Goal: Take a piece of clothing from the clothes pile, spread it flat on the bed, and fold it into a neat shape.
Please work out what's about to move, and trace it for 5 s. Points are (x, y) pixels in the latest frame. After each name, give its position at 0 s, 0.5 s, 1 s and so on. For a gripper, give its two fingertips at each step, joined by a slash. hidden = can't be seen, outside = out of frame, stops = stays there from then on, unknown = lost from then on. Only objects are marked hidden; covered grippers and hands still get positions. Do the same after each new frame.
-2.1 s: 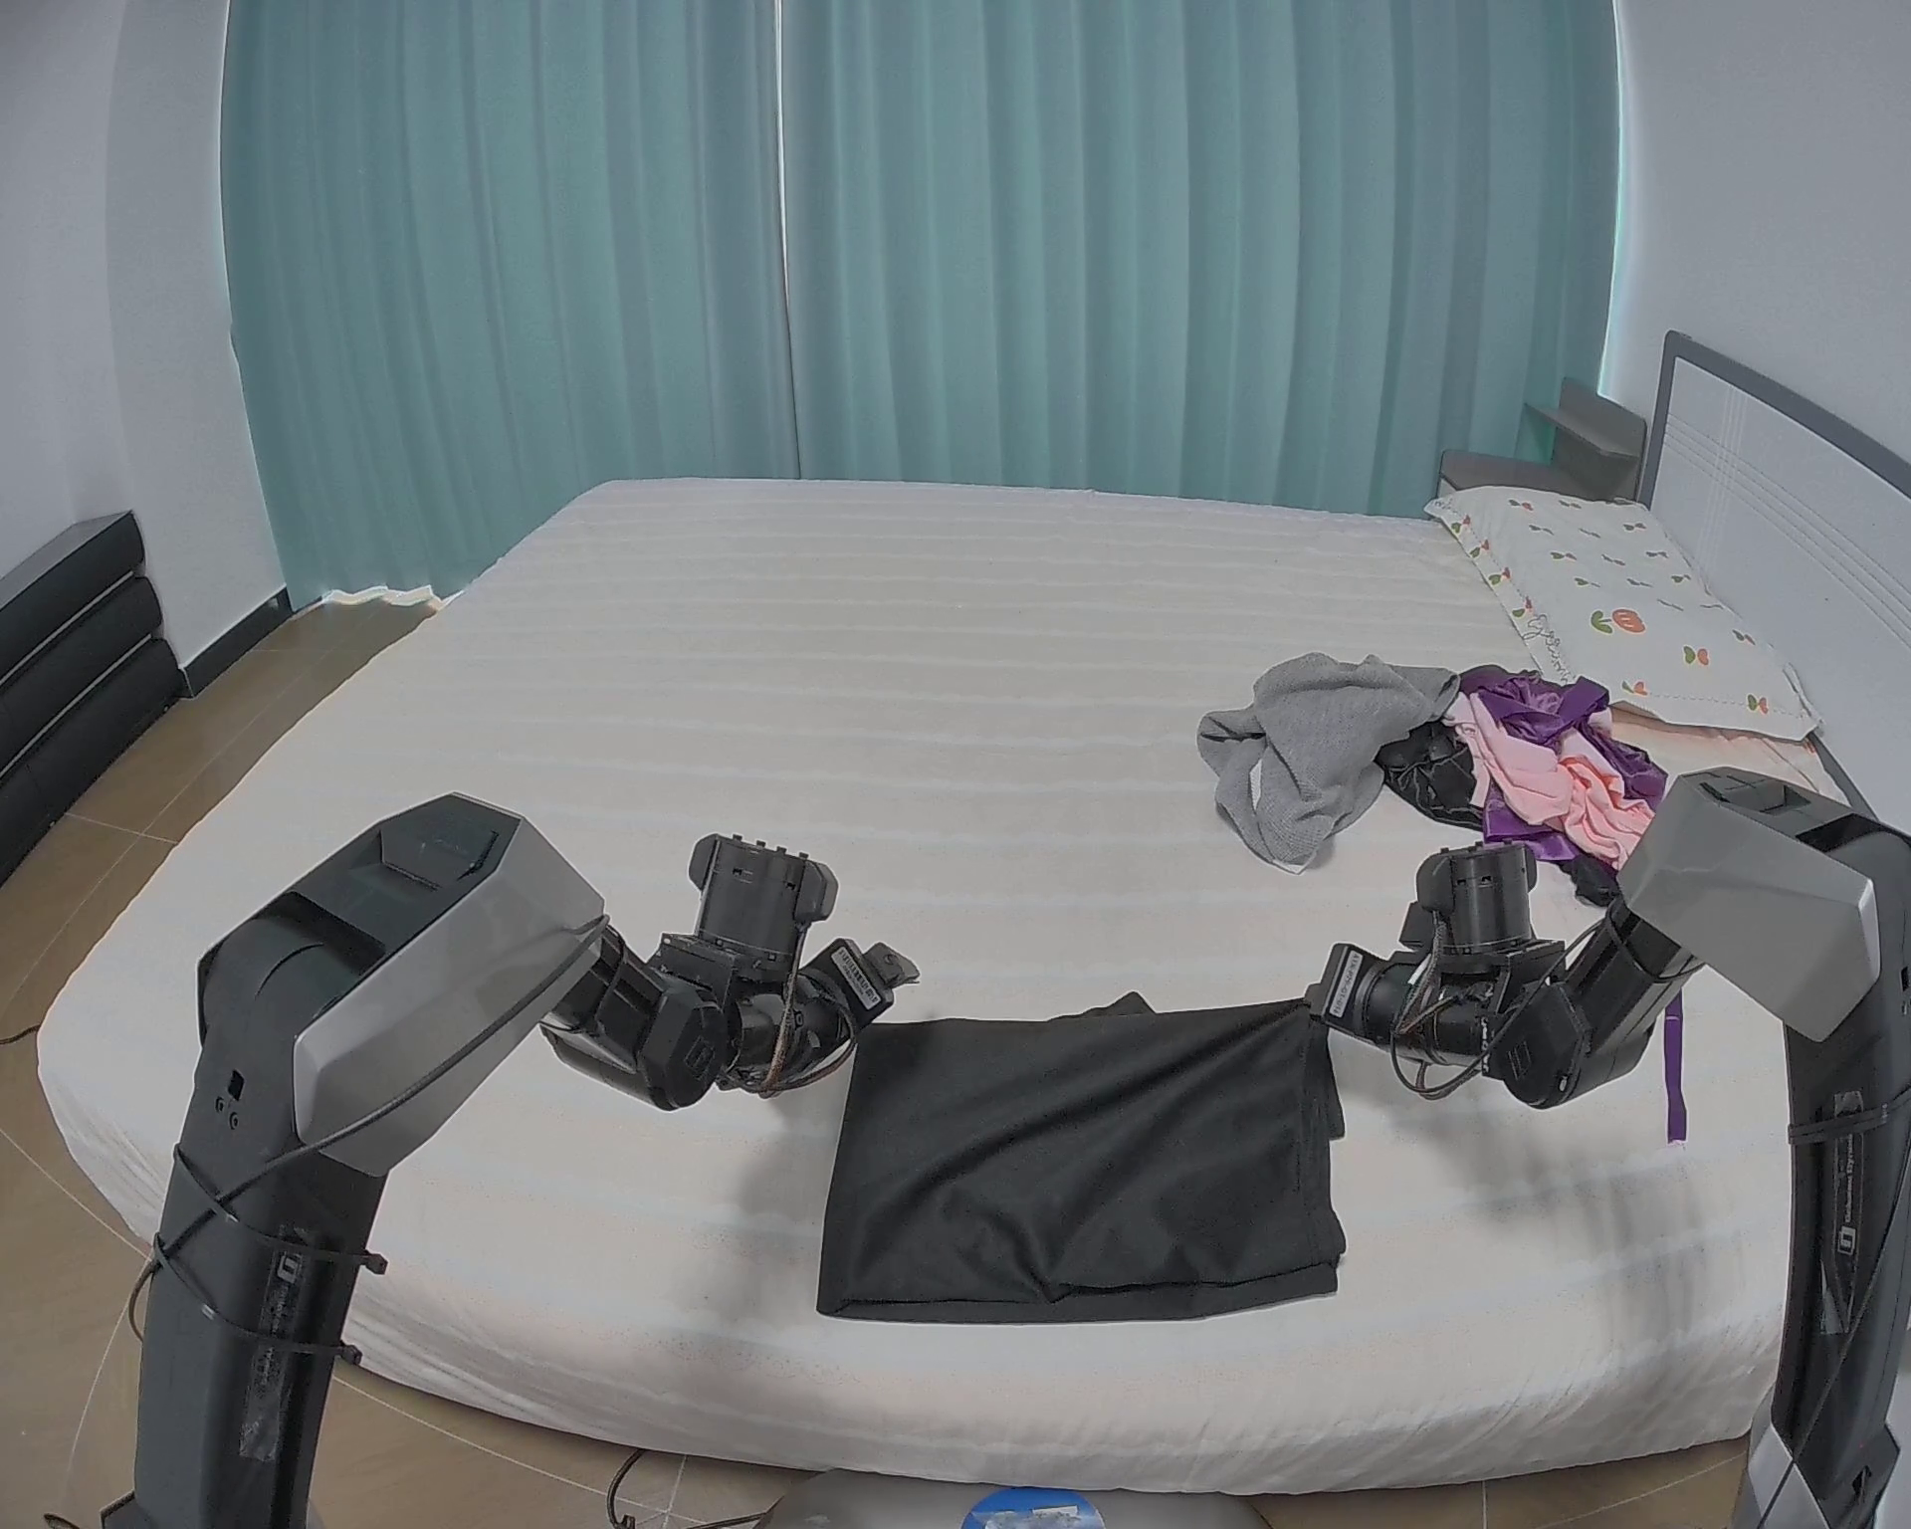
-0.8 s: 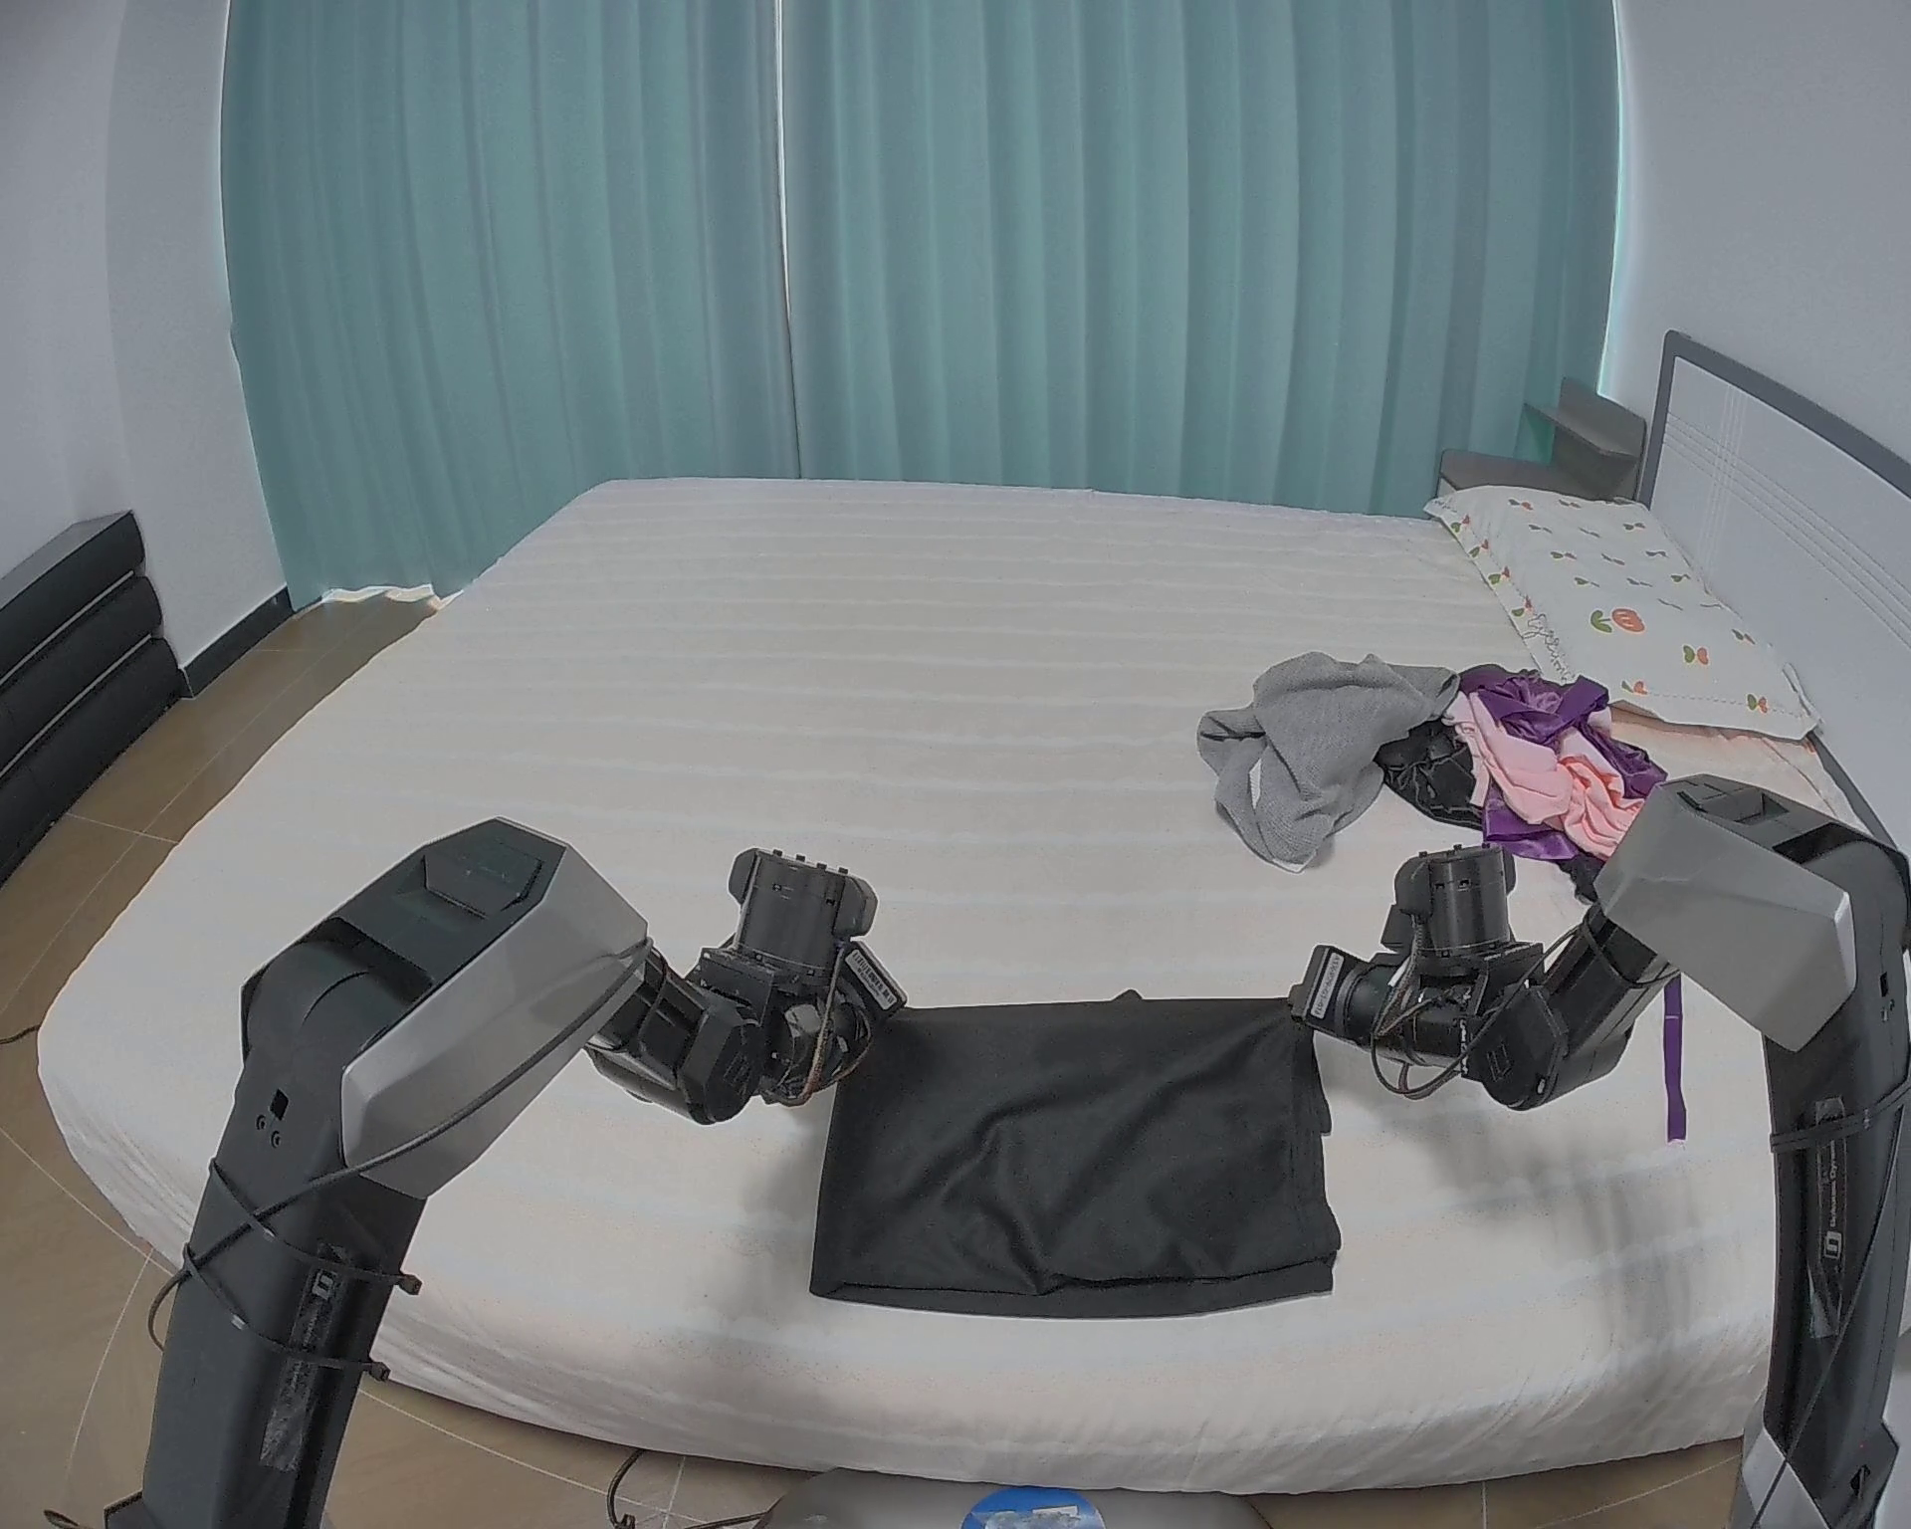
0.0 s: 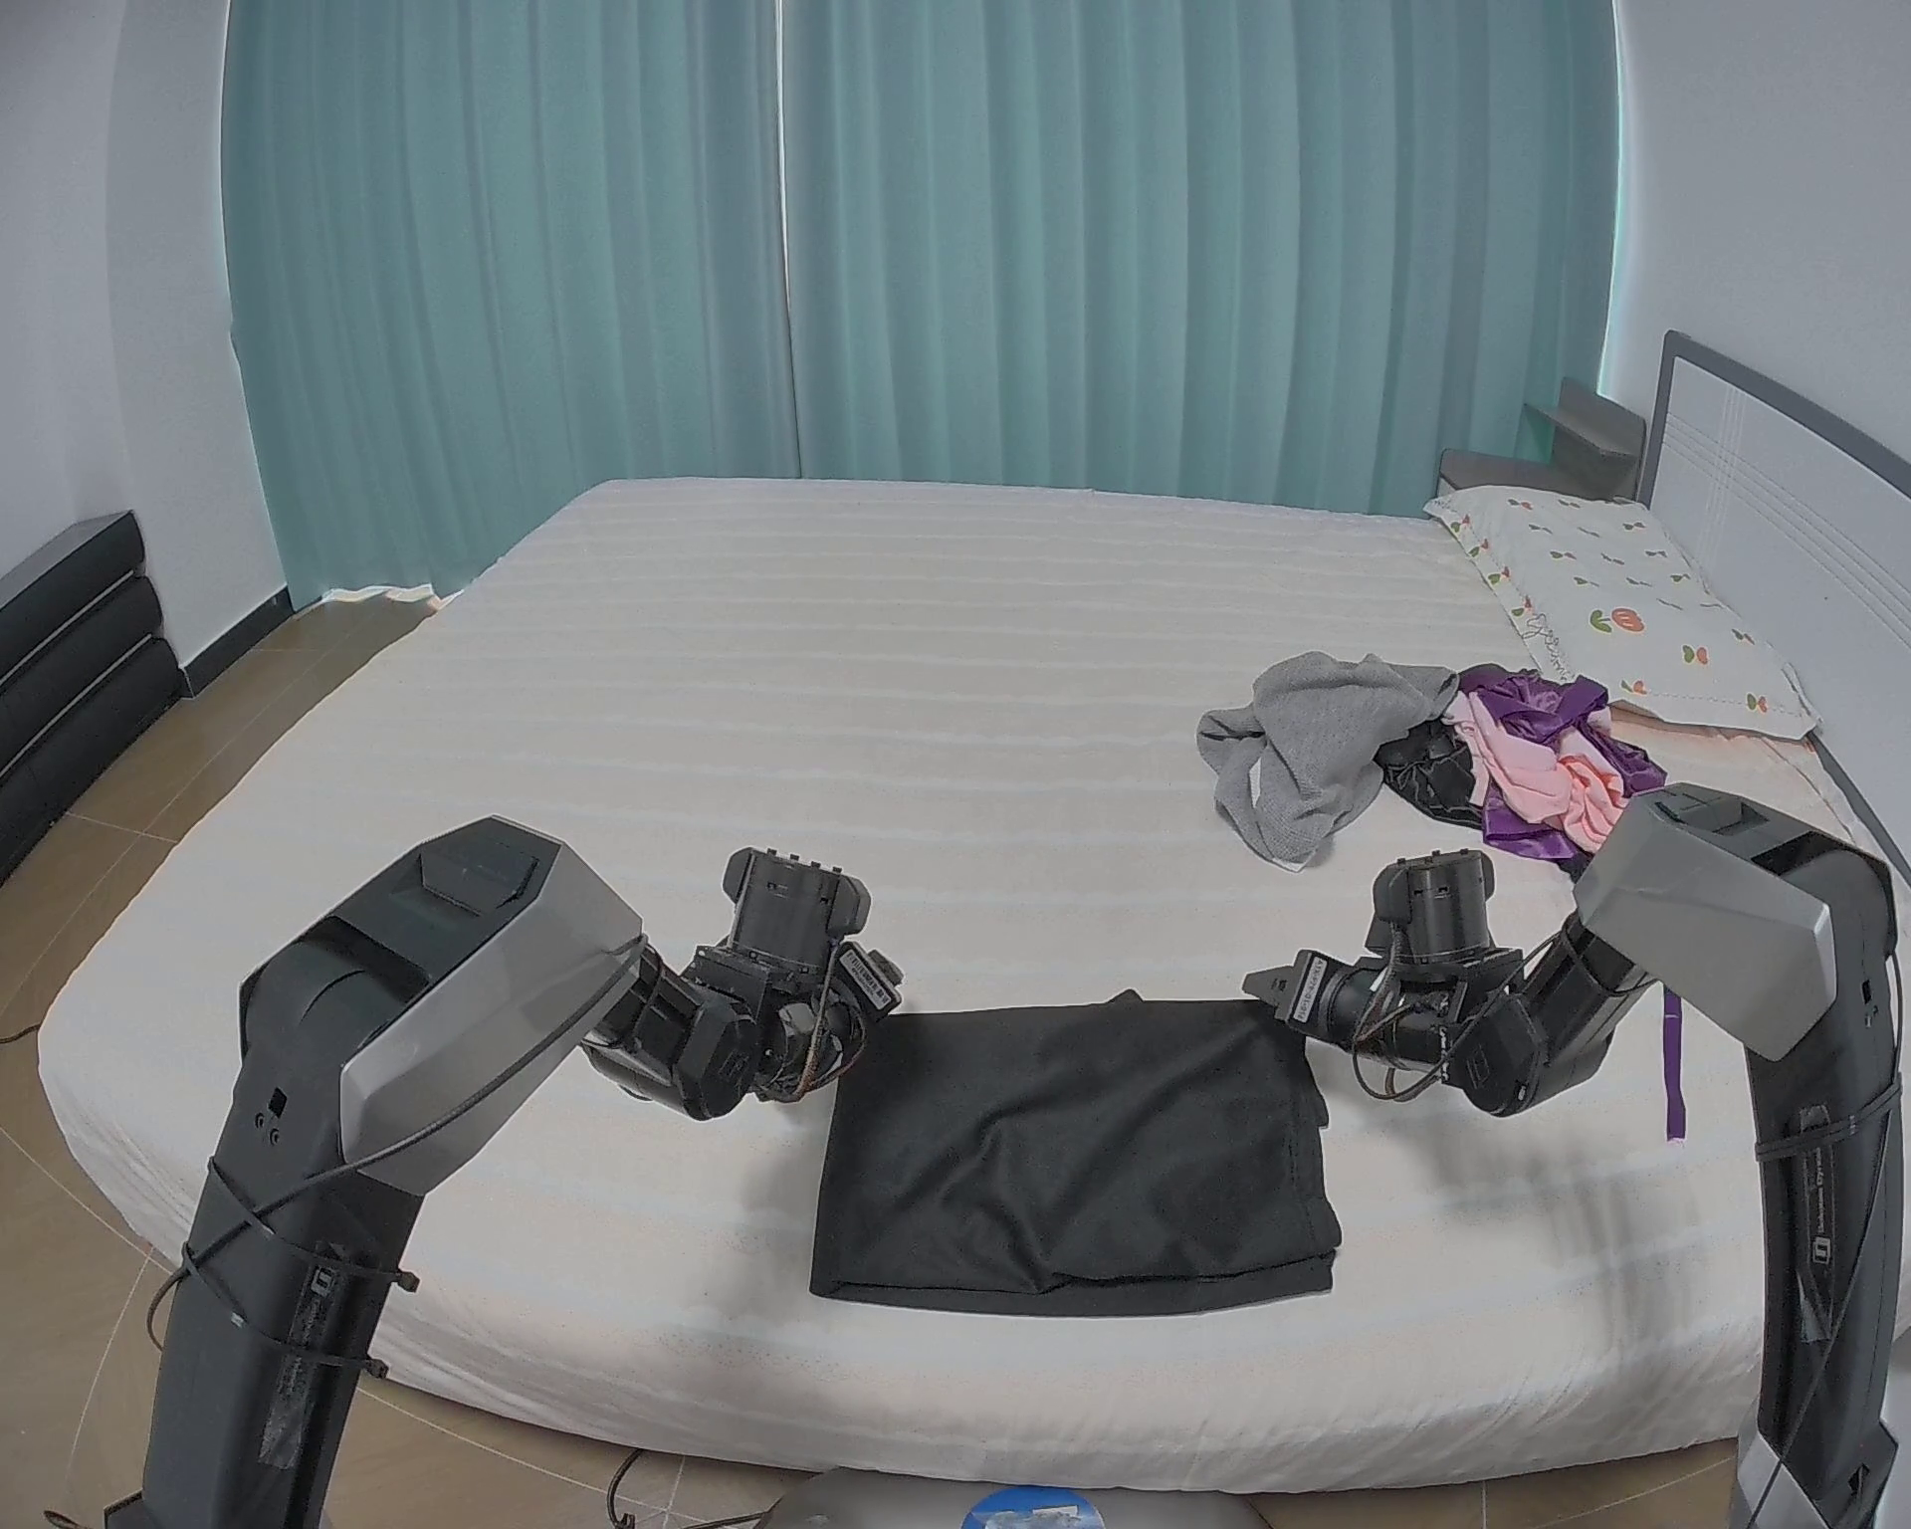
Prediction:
robot's left gripper: (807, 1046)/(887, 981) (766, 1038)/(846, 943) (740, 1039)/(815, 938) stops
robot's right gripper: (1256, 986)/(1323, 1013) (1306, 1068)/(1397, 1107) (1270, 1172)/(1363, 1194) (1307, 1208)/(1316, 1210) (1332, 1214)/(1336, 1214) (1344, 1216)/(1348, 1217) (1298, 1188)/(1386, 1201) (1252, 1002)/(1339, 1049) (1234, 983)/(1317, 1039) (1236, 972)/(1315, 1032) (1247, 974)/(1305, 1024)

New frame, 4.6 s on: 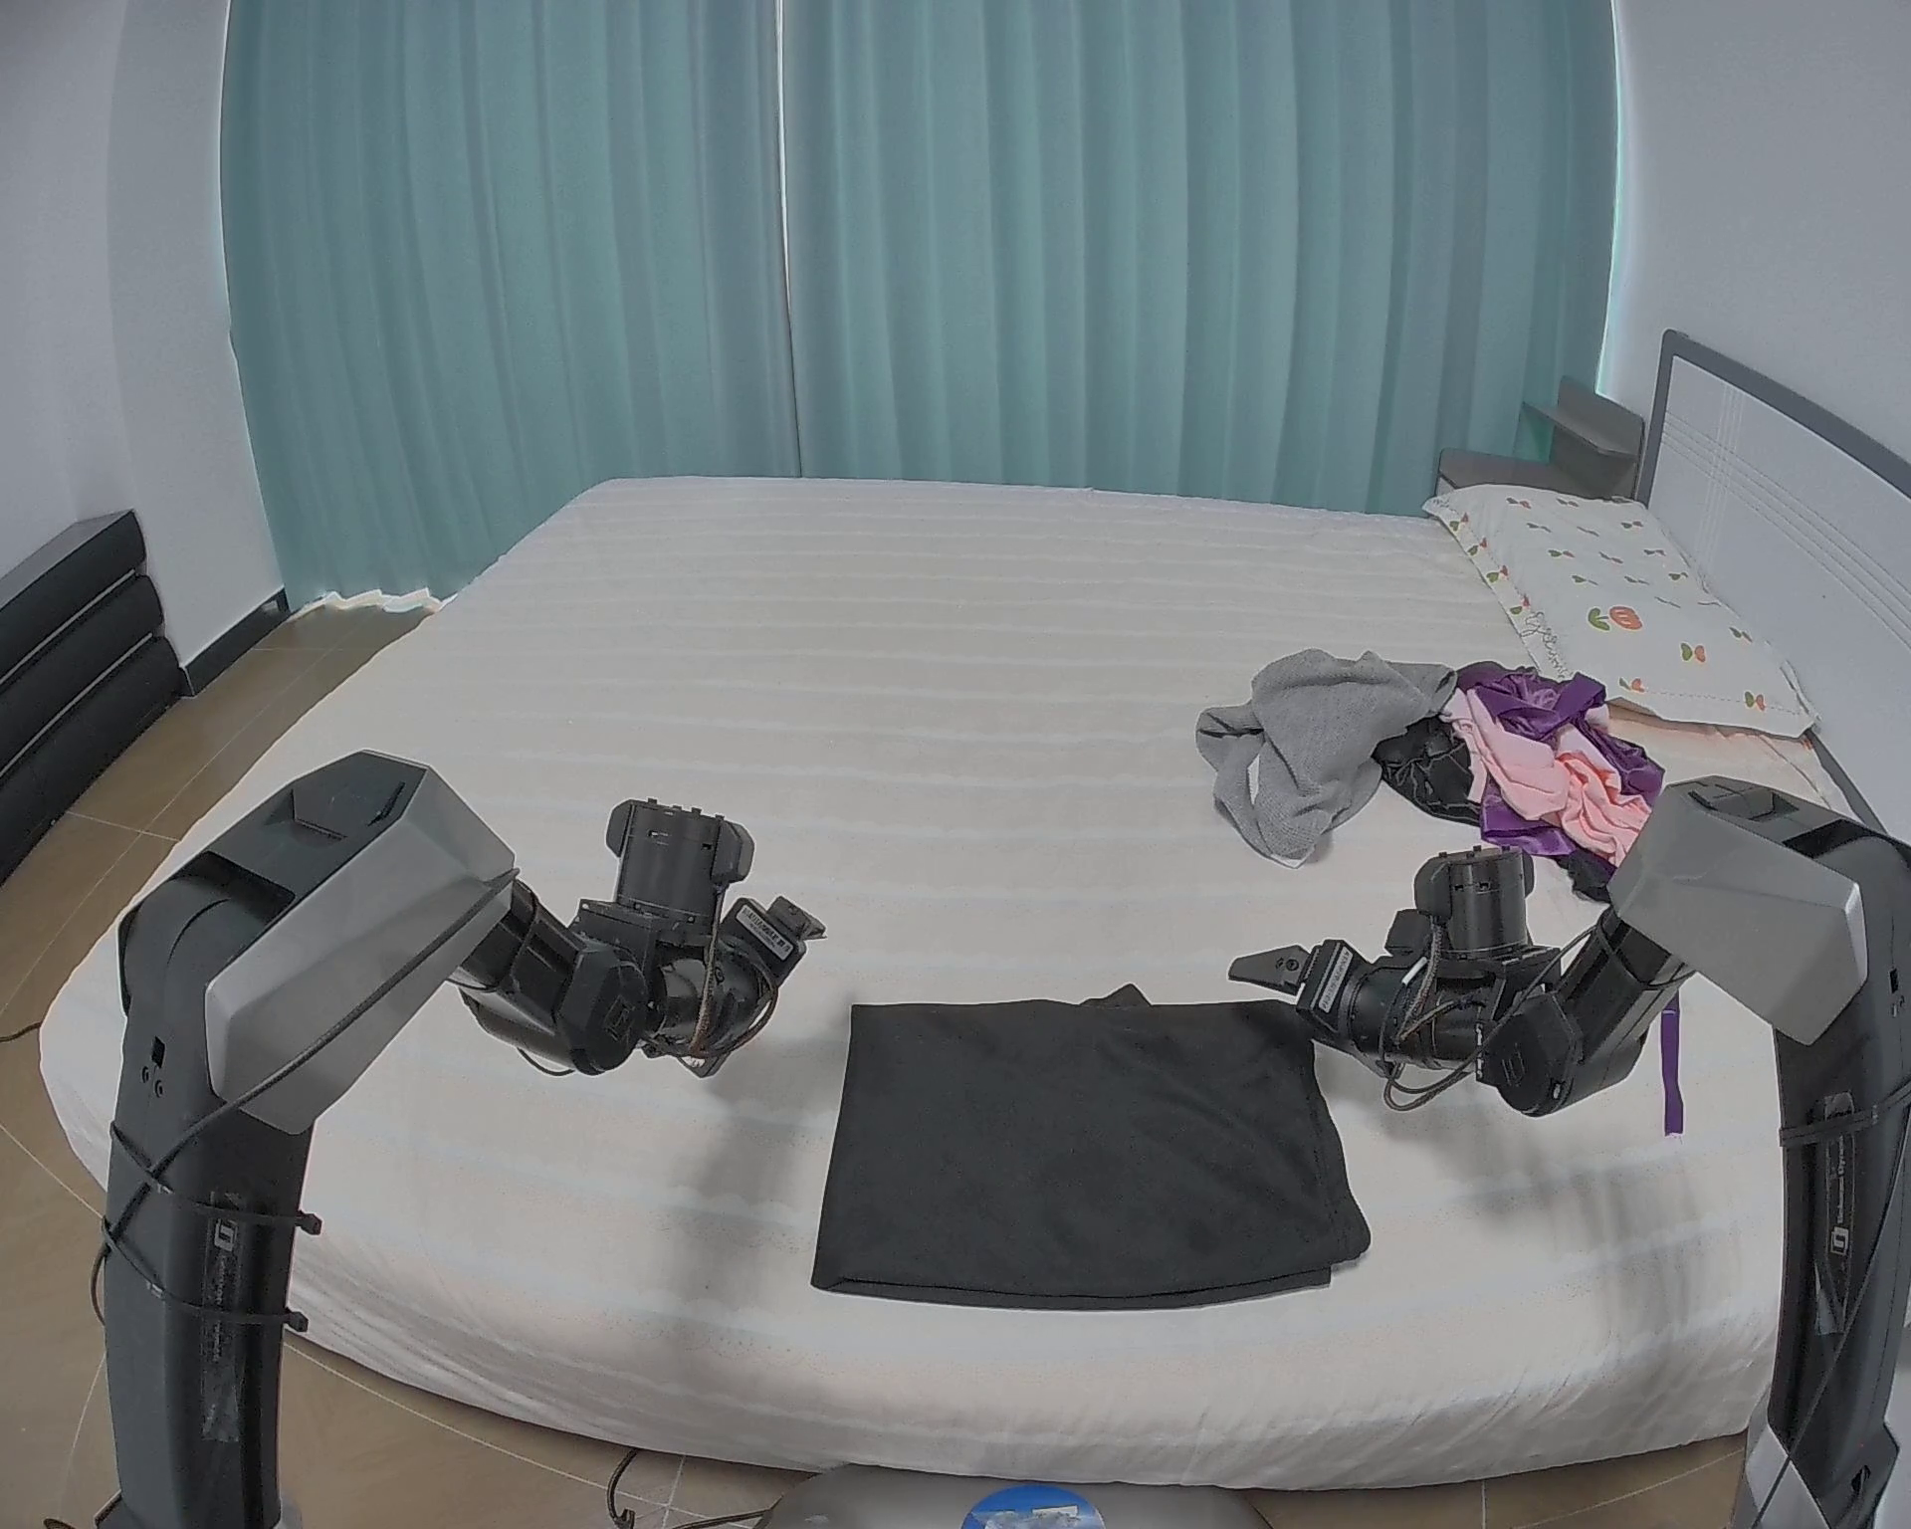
robot's left gripper: (739, 1035)/(815, 935) (740, 1036)/(816, 935) (740, 1036)/(817, 936) (743, 1034)/(823, 937) (744, 1034)/(824, 937) (743, 1036)/(823, 938) (743, 1037)/(822, 939) (770, 1080)/(853, 990) (802, 1108)/(905, 1054) (828, 1113)/(934, 1063) (852, 1109)/(910, 1081)
robot's right gripper: (1237, 972)/(1315, 1032) (1264, 987)/(1291, 1011) (1292, 994)/(1296, 998) (1307, 990)/(1311, 994) (1306, 992)/(1310, 995) (1310, 996)/(1313, 1000) (1283, 963)/(1352, 1033) (1326, 913)/(1369, 1008) stops

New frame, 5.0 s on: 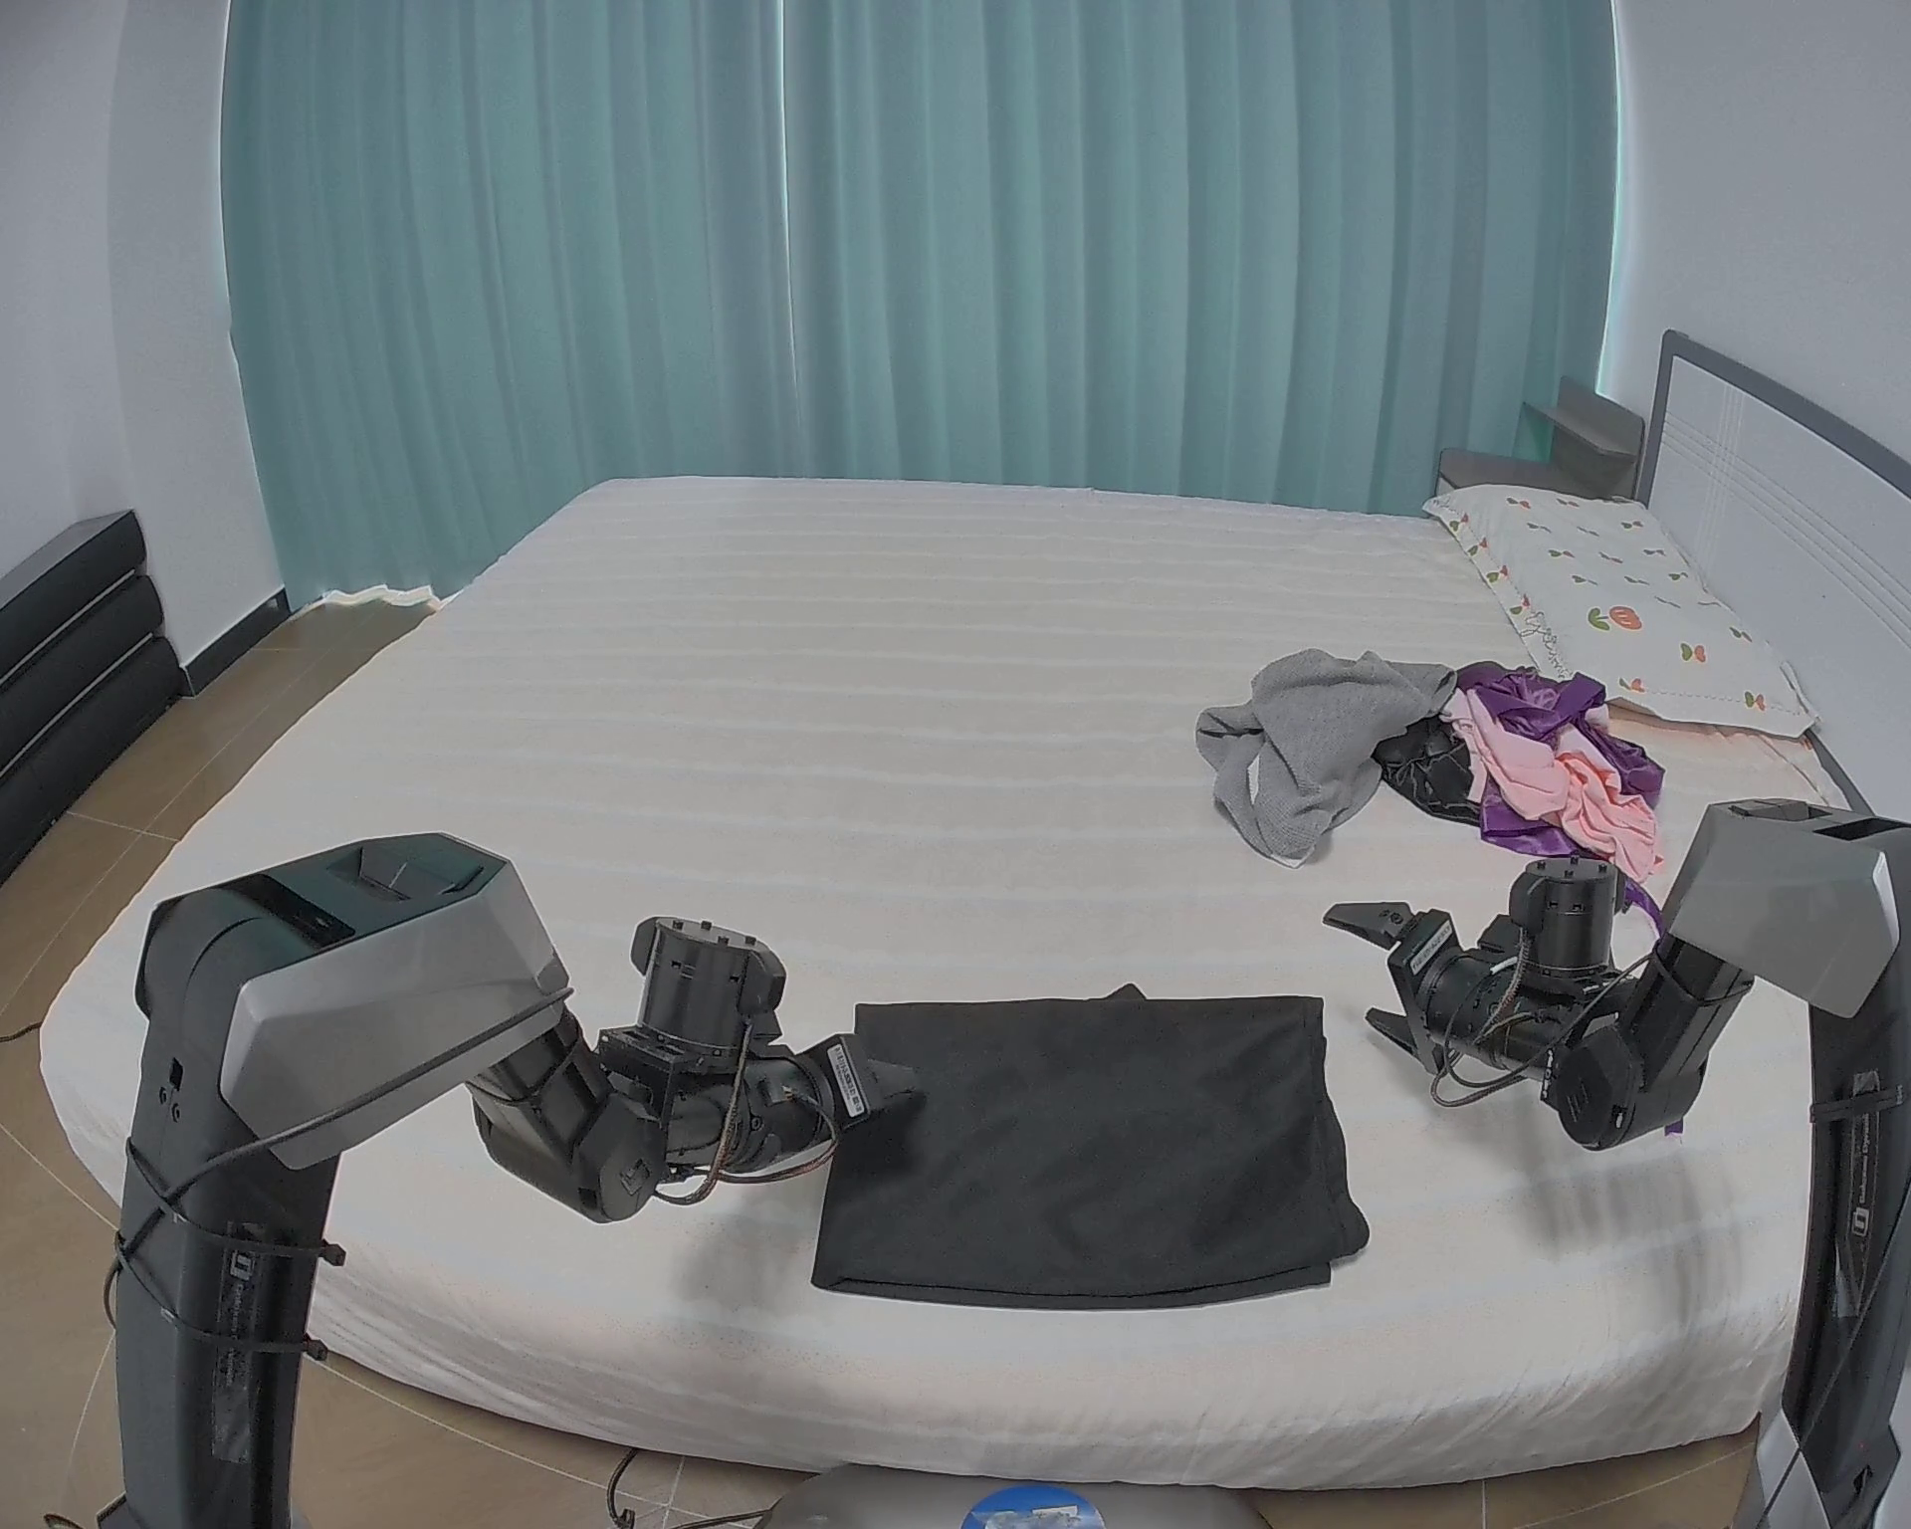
black folded garment: (1087, 1153) (1084, 1153) (1083, 1140) (1082, 1124) (1084, 1111) (1096, 1112) (1086, 1114) stops
robot's left gripper: (852, 1109)/(910, 1081) (869, 1099)/(876, 1096) (866, 1101)/(873, 1098) (866, 1084)/(872, 1081) (865, 1068)/(872, 1065) (857, 1068)/(864, 1065) (840, 1058)/(847, 1054) (828, 1054)/(834, 1050) (824, 1062)/(830, 1058) (828, 1047)/(835, 1042) (836, 1045)/(842, 1042)
robot's right gripper: (1331, 919)/(1371, 1015) (1335, 917)/(1374, 1013) (1334, 916)/(1374, 1012) (1333, 917)/(1373, 1013) (1332, 919)/(1372, 1015) (1332, 919)/(1372, 1015) (1331, 920)/(1371, 1015) (1331, 920)/(1371, 1016) (1324, 922)/(1365, 1017) (1296, 924)/(1339, 1019) (1292, 928)/(1336, 1023)

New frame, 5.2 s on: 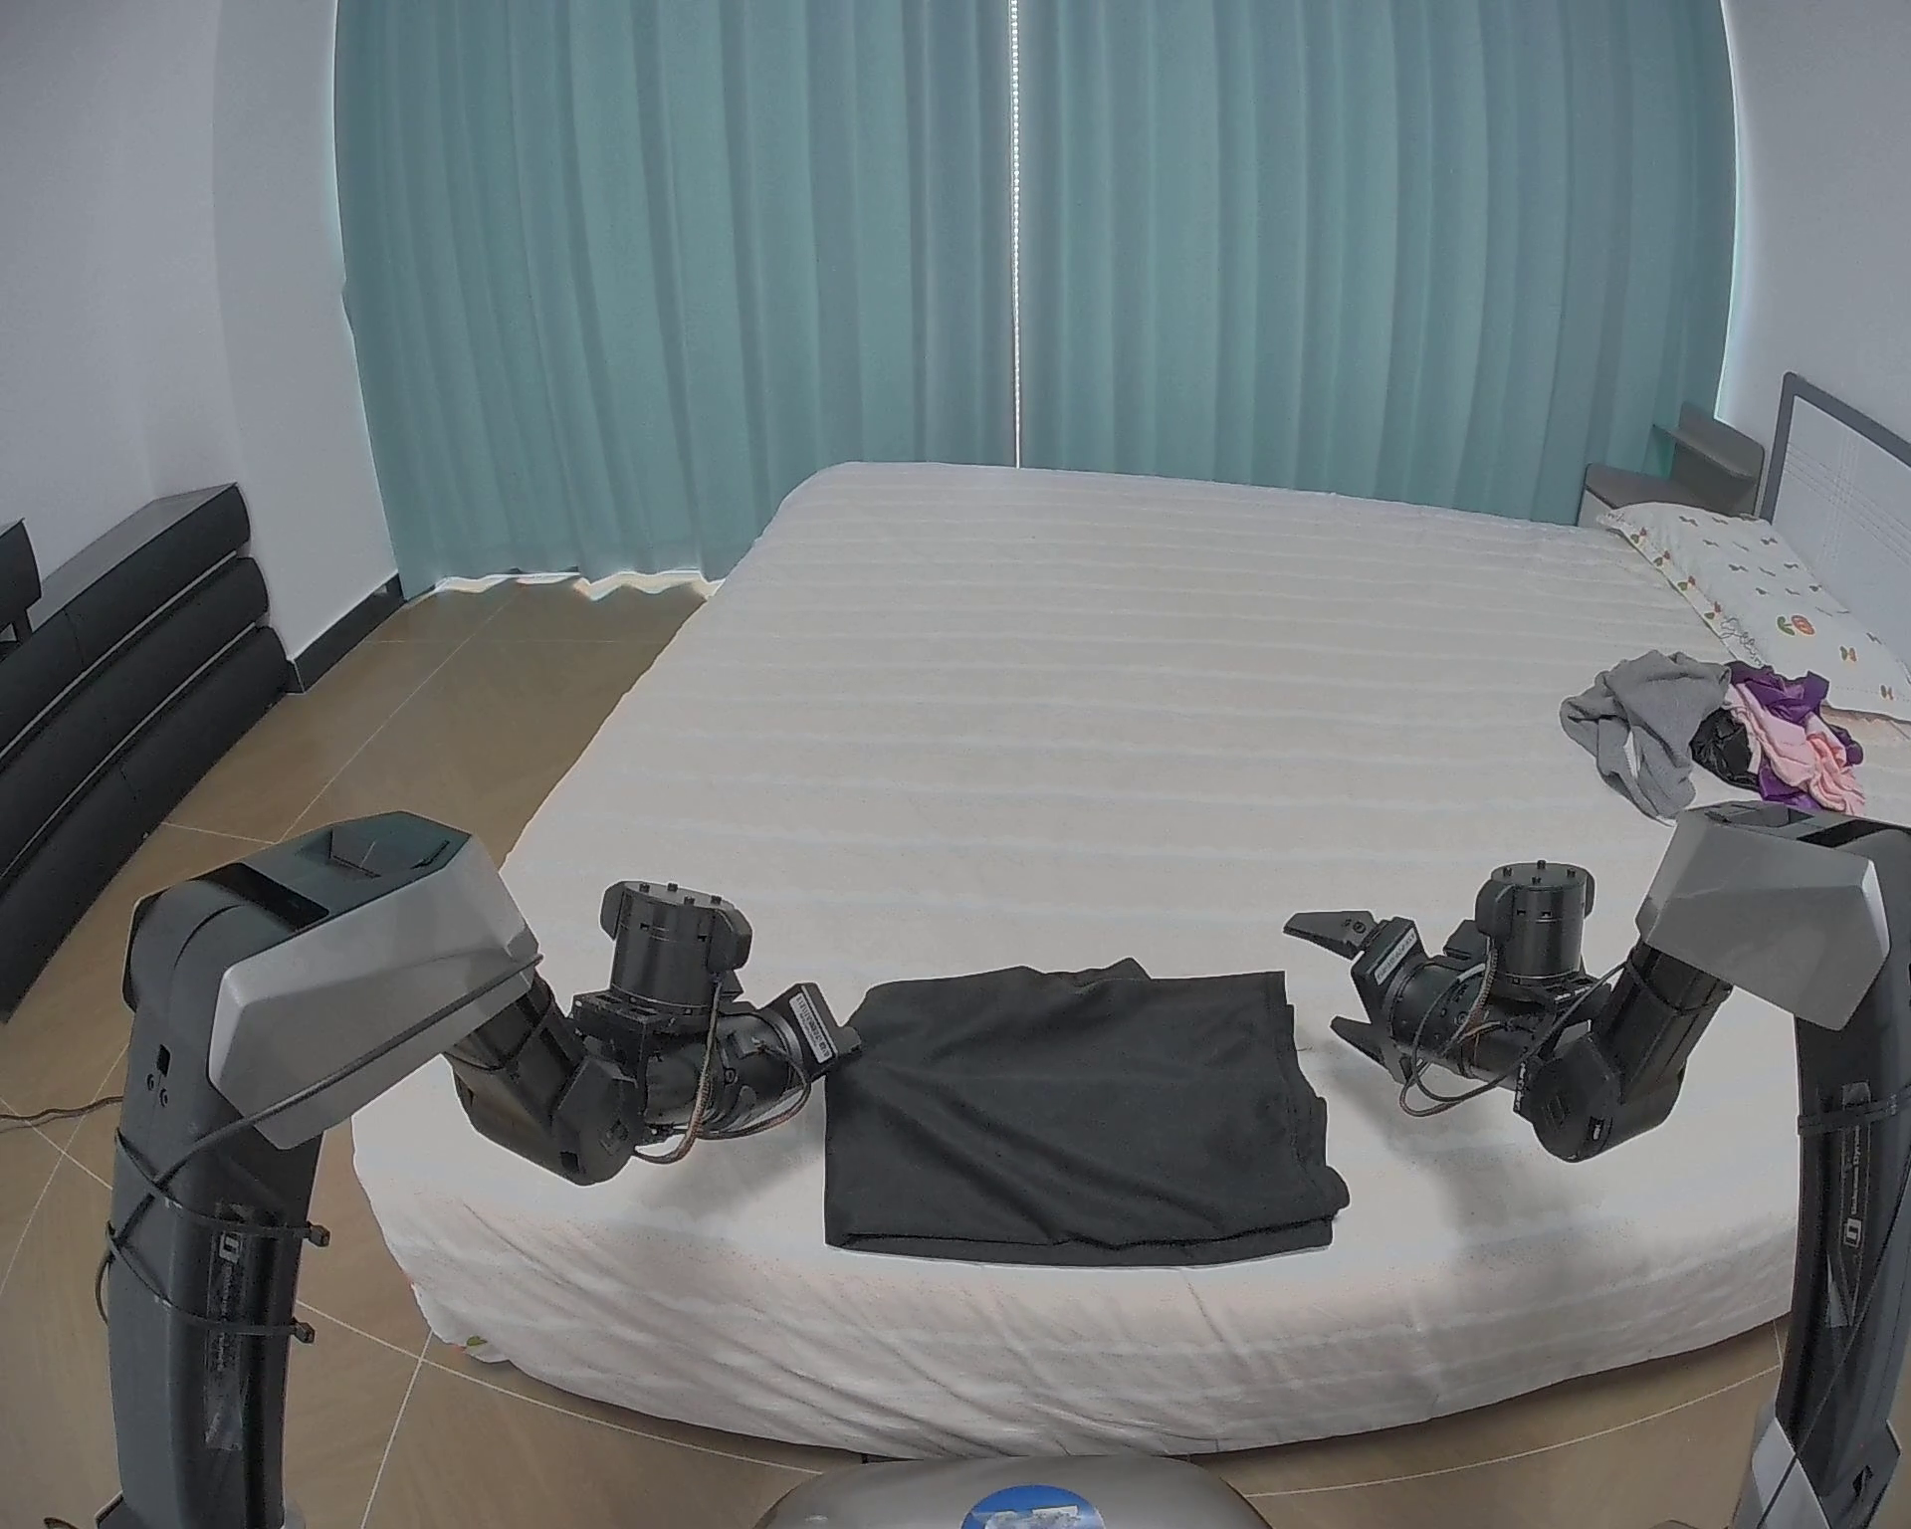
robot's left gripper: (832, 1051)/(848, 1041) (778, 1085)/(875, 1016) (748, 1063)/(829, 972) (677, 1000)/(762, 901) (516, 896)/(617, 784) (170, 877)/(285, 788) outside/(73, 998) outside outside outside/(77, 1225) (67, 1251)/(195, 1319)
robot's right gripper: (1292, 929)/(1336, 1023) (1282, 942)/(1329, 1036) (1285, 951)/(1333, 1044) (1361, 916)/(1423, 1007) (1535, 804)/(1605, 884) (1735, 982)/(1809, 982) (1748, 1299)/(1851, 1205) (1813, 1312)/outside (1833, 1272)/outside (1796, 1288)/outside (1782, 1298)/(1886, 1230)

